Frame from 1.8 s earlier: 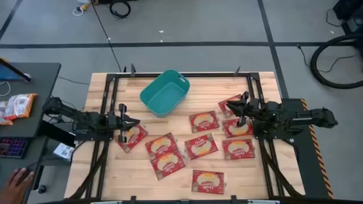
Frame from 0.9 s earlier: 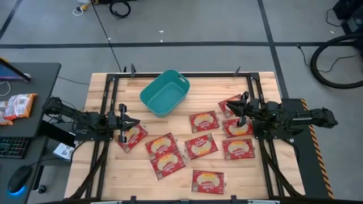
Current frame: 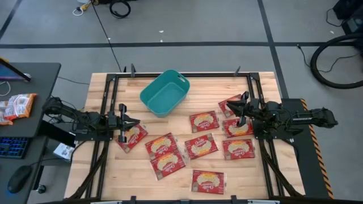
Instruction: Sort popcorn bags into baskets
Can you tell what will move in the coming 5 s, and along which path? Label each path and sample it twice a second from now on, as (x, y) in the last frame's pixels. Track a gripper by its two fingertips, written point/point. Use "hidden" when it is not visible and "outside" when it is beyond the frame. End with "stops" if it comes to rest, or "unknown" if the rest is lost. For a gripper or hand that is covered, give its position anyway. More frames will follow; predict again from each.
red popcorn bag: (204, 121) (204, 121) (204, 121) (204, 121) (204, 121) (204, 121) (204, 121) (204, 121) (204, 121) (201, 119) (195, 113)
robot's left gripper: (140, 121)/(140, 122) (136, 116)/(136, 117) (136, 116)/(135, 117) (135, 114)/(135, 115) (130, 107)/(130, 108) stops
robot's right gripper: (226, 103)/(227, 100) (240, 91)/(240, 88) (235, 99)/(235, 97) (218, 105)/(218, 103) (222, 109)/(223, 106) (223, 116)/(224, 110) (212, 127)/(212, 120) (206, 132)/(205, 125) (205, 129)/(205, 124) (205, 125)/(205, 125) (197, 118)/(197, 118)

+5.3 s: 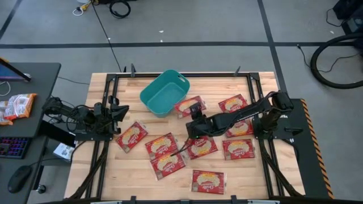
red popcorn bag: (189, 107) (172, 99) (167, 98) (166, 95) (168, 99) stops
robot's right gripper: (191, 112)/(191, 112) (175, 103)/(175, 103) (173, 101)/(173, 101) (172, 97)/(170, 95) (175, 95)/(174, 92) (181, 115)/(180, 111) (190, 128)/(189, 124) (199, 133)/(198, 129) (215, 129)/(214, 125) (205, 149)/(204, 143) (202, 163)/(199, 157)

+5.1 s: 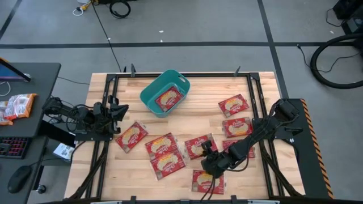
red popcorn bag: (201, 146) (201, 146) (201, 146) (198, 143) (195, 130) (190, 109) (175, 100) (170, 96) stops
robot's right gripper: (202, 163)/(200, 156) (203, 159)/(200, 152) (203, 156)/(201, 149) (202, 150)/(202, 149) (197, 138)/(197, 138) (192, 113)/(192, 113) (179, 104)/(179, 104) (175, 96)/(174, 95) (177, 96)/(176, 92) (176, 121)/(175, 117) (183, 143)/(181, 138)

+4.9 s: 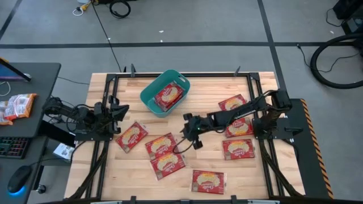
red popcorn bag: (168, 164) (168, 164) (168, 164) (168, 164) (169, 163) (172, 158) (179, 152) (180, 151) (181, 150) (183, 148) (184, 144)
robot's left gripper: (129, 105)/(129, 107) (140, 124)/(139, 125) (154, 145)/(154, 146) (163, 155)/(163, 156) (167, 155)/(168, 158) (171, 149)/(171, 154) (179, 139)/(180, 144) (174, 149)/(174, 154) (176, 148)/(177, 153) stops
robot's right gripper: (182, 138)/(180, 134) (185, 151)/(183, 146) (186, 152)/(184, 147) (191, 151)/(190, 146) (195, 149)/(194, 144) (195, 150)/(194, 146) (194, 156)/(192, 152) (188, 164)/(186, 159) (186, 163)/(183, 158) (187, 155)/(184, 151) (188, 150)/(187, 149)

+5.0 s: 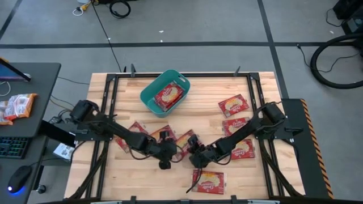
red popcorn bag: (184, 144) (186, 127) (180, 105) (173, 101) (165, 97) (162, 96) stops
red popcorn bag: (162, 140) (159, 137) (161, 137) (161, 137) (161, 137) (161, 137) (163, 137) (170, 140) (174, 143) stops
robot's left gripper: (176, 147)/(177, 152) (171, 143)/(172, 149) (165, 141)/(166, 146) (161, 139)/(162, 145) (158, 140)/(159, 145) (156, 138)/(158, 143) (155, 135)/(157, 139) (168, 140)/(169, 145) (171, 144)/(172, 149) (167, 141)/(169, 146) (169, 142)/(170, 147)
robot's right gripper: (188, 150)/(187, 149) (188, 131)/(188, 131) (183, 110)/(183, 109) (173, 100)/(173, 99) (168, 98)/(166, 96) (173, 108)/(172, 104) (176, 135)/(174, 131) (185, 146)/(182, 143) (184, 151)/(182, 148) (182, 153)/(179, 150) (181, 151)/(180, 148)

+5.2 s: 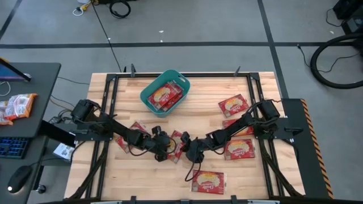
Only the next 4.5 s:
red popcorn bag: (175, 146) (173, 128) (171, 109) (167, 97) (163, 96) stops
red popcorn bag: (132, 137) (132, 137) (132, 137) (132, 137) (132, 137) (132, 137) (139, 137) (153, 141) (159, 143) (161, 143)
robot's left gripper: (169, 142)/(170, 147) (164, 138)/(165, 143) (159, 140)/(160, 145) (158, 142)/(159, 147) (153, 142)/(154, 147) (138, 135)/(140, 140) (134, 137)/(136, 140) (156, 137)/(158, 141) (164, 141)/(165, 146) (146, 136)/(147, 141)
robot's right gripper: (181, 150)/(180, 150) (183, 133)/(183, 133) (181, 111)/(181, 110) (169, 97)/(169, 96) (173, 98)/(172, 94) (176, 112)/(174, 107) (184, 140)/(181, 135) (188, 147)/(186, 143) (185, 150)/(183, 145) (177, 155)/(175, 151)

